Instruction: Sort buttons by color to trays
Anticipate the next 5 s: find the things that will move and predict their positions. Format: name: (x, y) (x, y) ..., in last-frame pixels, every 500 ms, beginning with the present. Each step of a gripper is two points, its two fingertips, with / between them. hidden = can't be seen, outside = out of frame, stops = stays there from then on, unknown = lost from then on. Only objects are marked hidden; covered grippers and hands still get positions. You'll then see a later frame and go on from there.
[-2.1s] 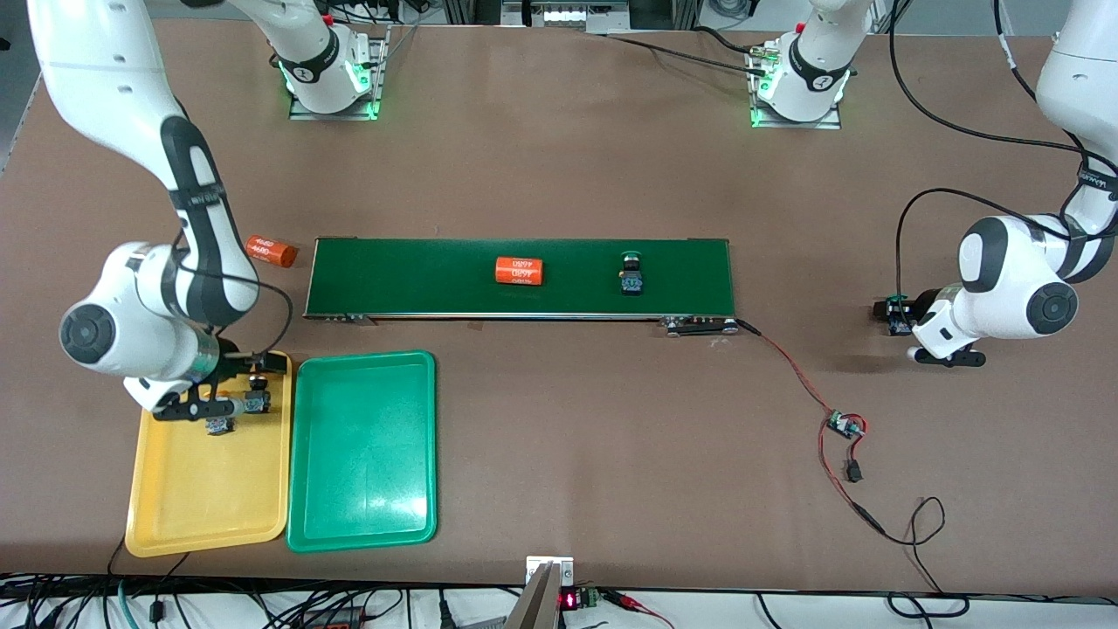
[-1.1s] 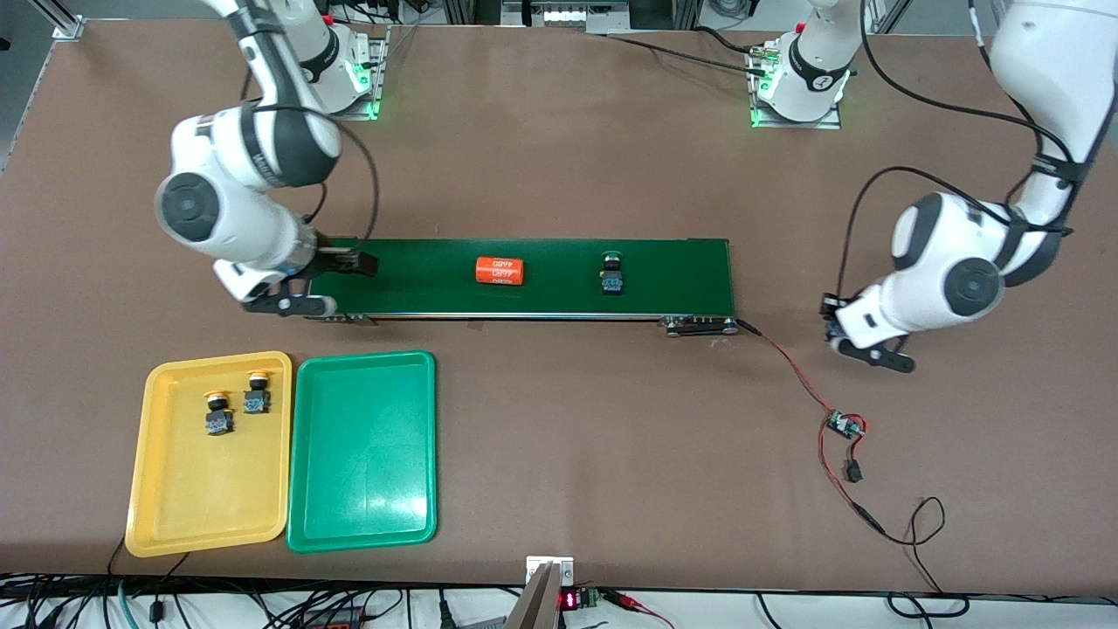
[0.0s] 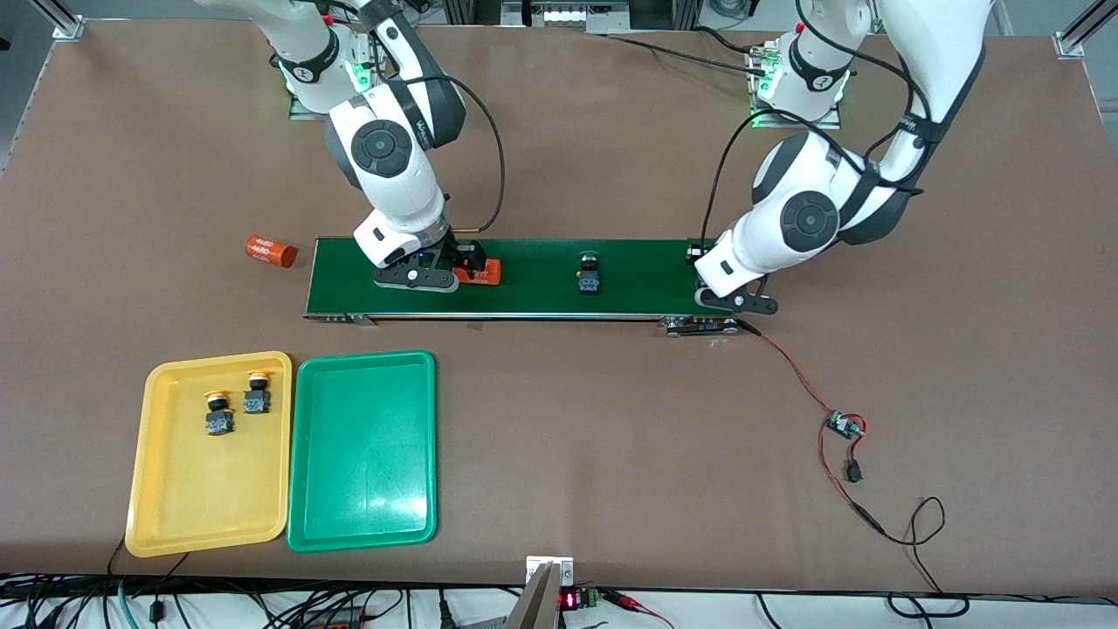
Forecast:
orange cylinder: (477, 271) (467, 271) (457, 271) (447, 271) (437, 271) hidden (415, 269) (405, 269) (394, 269) (384, 269) (374, 269)
green push button: (589, 273) (578, 273) (569, 273) (559, 273) (549, 273) (539, 273) (527, 273) (517, 273) (508, 272) (499, 271) (492, 271)
green push button: (702, 264) (686, 268) (678, 270) (671, 271) (660, 271) (651, 271) (641, 271) (631, 271) (620, 271) (609, 271) (597, 271)
robot's left gripper: (695, 265)/(714, 268) (676, 265)/(695, 267) (669, 277)/(709, 282) (774, 333)/(825, 332) (883, 337)/(938, 327) (965, 308)/(1032, 297) (974, 298)/(1043, 293) (962, 301)/(1031, 296) (952, 288)/(1019, 283) (967, 279)/(1036, 274) (963, 268)/(1032, 263)
robot's right gripper: (421, 271)/(469, 276) (420, 272)/(469, 276) (420, 271)/(469, 277) (420, 271)/(469, 277) (420, 271)/(469, 278) (431, 266)/(479, 273) (456, 266)/(504, 272) (463, 269)/(511, 275) (465, 269)/(512, 275) (467, 273)/(512, 278) (480, 279)/(501, 281)

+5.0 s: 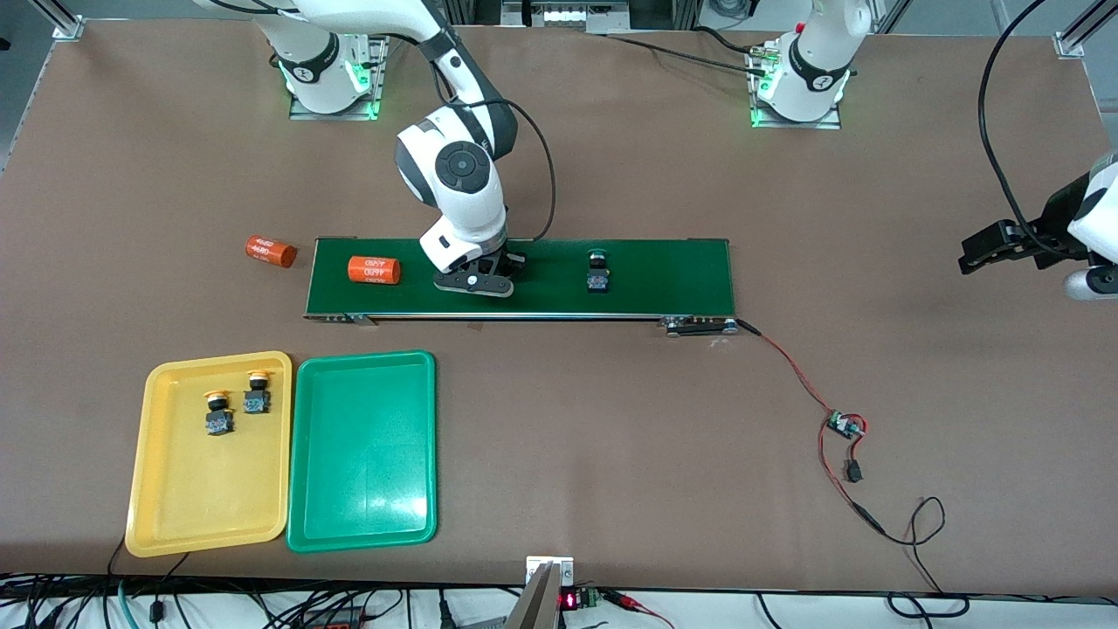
orange cylinder: (374, 269) (367, 269) hidden hidden hidden hidden (307, 267) hidden hidden (262, 274) (262, 274)
green push button: (493, 271) (457, 287) (382, 337) (336, 388) (336, 406) (342, 412) stops
green push button: (597, 271) (586, 271) (576, 271) (564, 271) (553, 271) (543, 271) (532, 271) (521, 271) (511, 271) (500, 271) (489, 271)
robot's right gripper: (480, 279)/(501, 281) (454, 296)/(477, 298) (364, 353)/(389, 352) (315, 405)/(339, 402) (324, 418)/(347, 415) (322, 417)/(352, 413) (327, 404)/(376, 396) (316, 354)/(366, 350) (370, 284)/(418, 287) (409, 268)/(456, 269) (420, 272)/(465, 274)

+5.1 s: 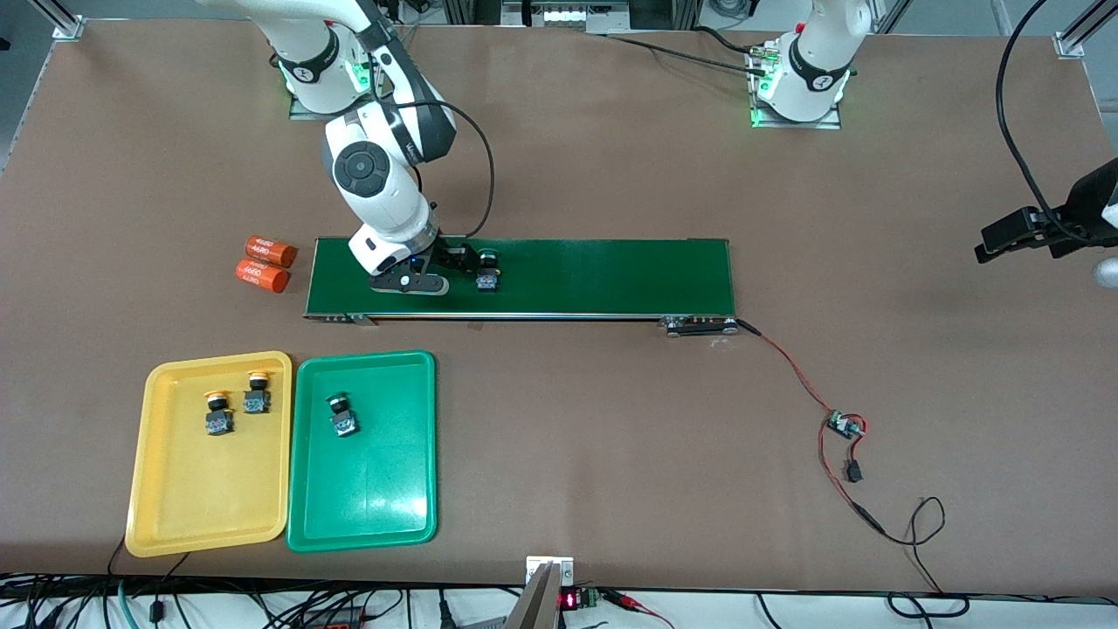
green push button: (487, 271) (476, 271) (467, 271) (457, 271) (449, 271) (440, 272) (427, 288) (404, 338) (381, 385) (375, 400) (376, 407)
robot's right gripper: (419, 272)/(465, 275) (418, 273)/(463, 276) (418, 273)/(463, 276) (419, 273)/(464, 276) (424, 278)/(469, 281) (437, 285)/(456, 286) (423, 301)/(440, 303) (394, 367)/(413, 366) (364, 408)/(382, 406) (366, 412)/(384, 410) (354, 411)/(395, 407)

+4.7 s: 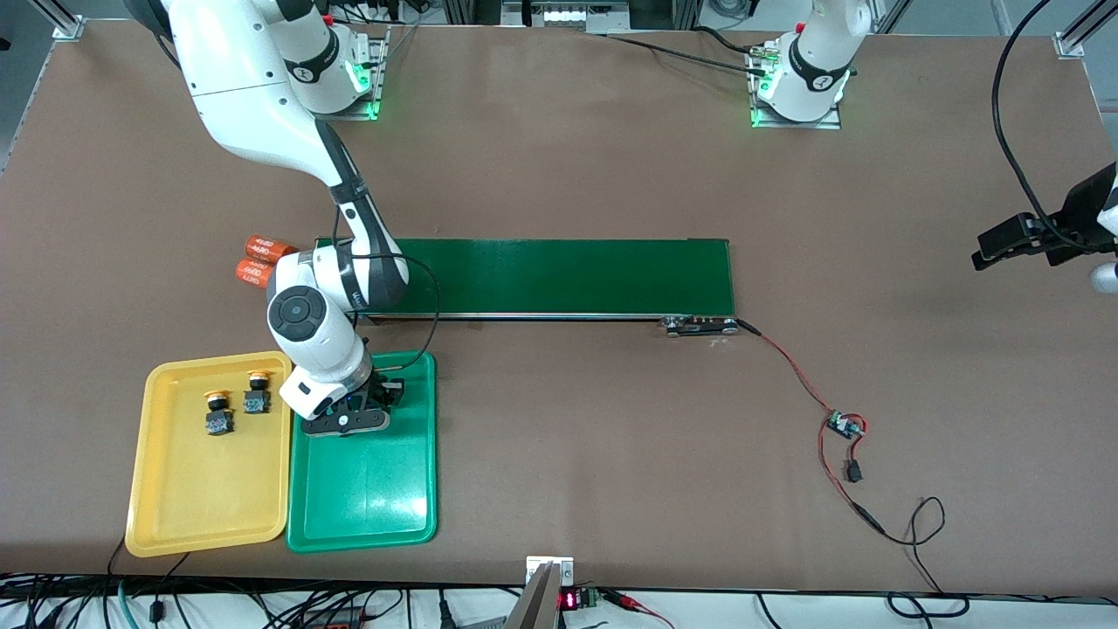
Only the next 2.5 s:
robot's right gripper: (365, 412)/(385, 410) (349, 412)/(398, 407) (310, 413)/(363, 411) (183, 333)/(244, 336) (54, 249)/(123, 249) (70, 217)/(138, 215)

